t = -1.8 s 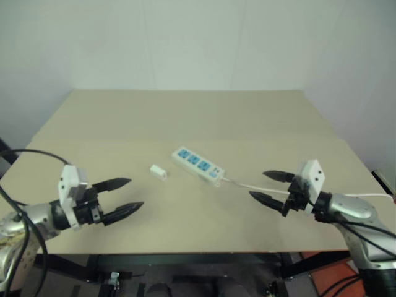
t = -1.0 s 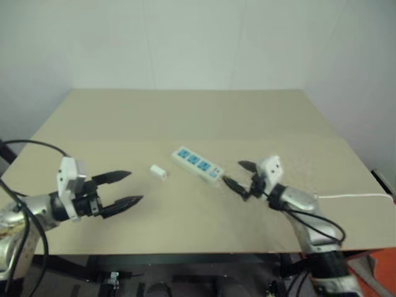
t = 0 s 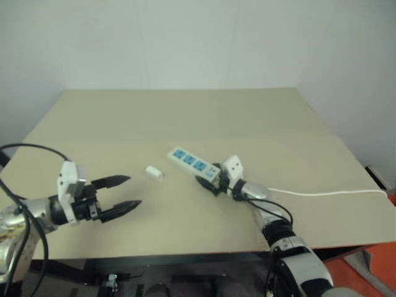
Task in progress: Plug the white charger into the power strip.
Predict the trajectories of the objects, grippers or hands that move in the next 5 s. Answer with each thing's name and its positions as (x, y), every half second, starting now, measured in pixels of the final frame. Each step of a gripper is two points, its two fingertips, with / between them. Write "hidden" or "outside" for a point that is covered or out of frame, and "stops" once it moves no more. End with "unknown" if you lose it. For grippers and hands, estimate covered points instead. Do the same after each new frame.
white power strip with blue sockets: (194, 165) (205, 167) (210, 172) (202, 185) (195, 198) (193, 203) stops
white charger: (154, 173) (154, 173) (154, 173) (154, 173) (154, 173) (155, 173) (156, 172) (157, 172) (158, 172) (161, 165) (175, 145)
left gripper: (131, 178)/(142, 200) (129, 169)/(140, 193) (132, 161)/(138, 186) (140, 160)/(137, 183) (147, 159)/(136, 179) (157, 159)/(142, 178) (163, 161)/(150, 179) (166, 164)/(154, 181) (165, 168)/(158, 179) (167, 164)/(163, 170) (180, 136)/(179, 144)
right gripper: (209, 164)/(195, 176) (222, 166)/(207, 179) (227, 169)/(214, 186) (220, 178)/(210, 197) (212, 187)/(206, 209) (209, 190)/(206, 214) stops

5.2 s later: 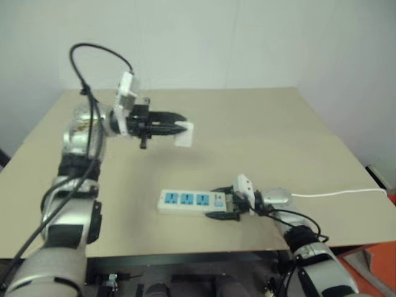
white charger: (184, 134) (198, 164) (202, 180) (201, 195) (203, 194) (204, 190) (208, 194) (205, 196) (202, 198) stops
left gripper: (187, 119)/(187, 129) (200, 150)/(201, 159) (204, 166)/(206, 176) (205, 183)/(206, 194) (208, 183)/(208, 193) (208, 178)/(209, 189) (212, 181)/(213, 192) (209, 184)/(209, 194) (205, 187)/(206, 197) (205, 188)/(205, 199) (204, 184)/(205, 208)

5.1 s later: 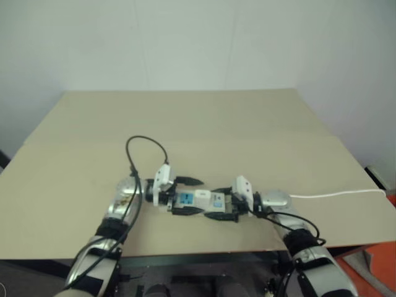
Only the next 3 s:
left gripper: (204, 183)/(205, 210) (203, 191)/(205, 205) (202, 194)/(204, 205) (202, 192)/(203, 209) (189, 181)/(188, 207) (164, 169)/(160, 197) (154, 170)/(149, 199)
right gripper: (210, 191)/(204, 215) (210, 191)/(204, 215) (209, 192)/(203, 215) (209, 192)/(202, 215) (208, 192)/(202, 216) (214, 192)/(210, 216) (225, 192)/(223, 217)

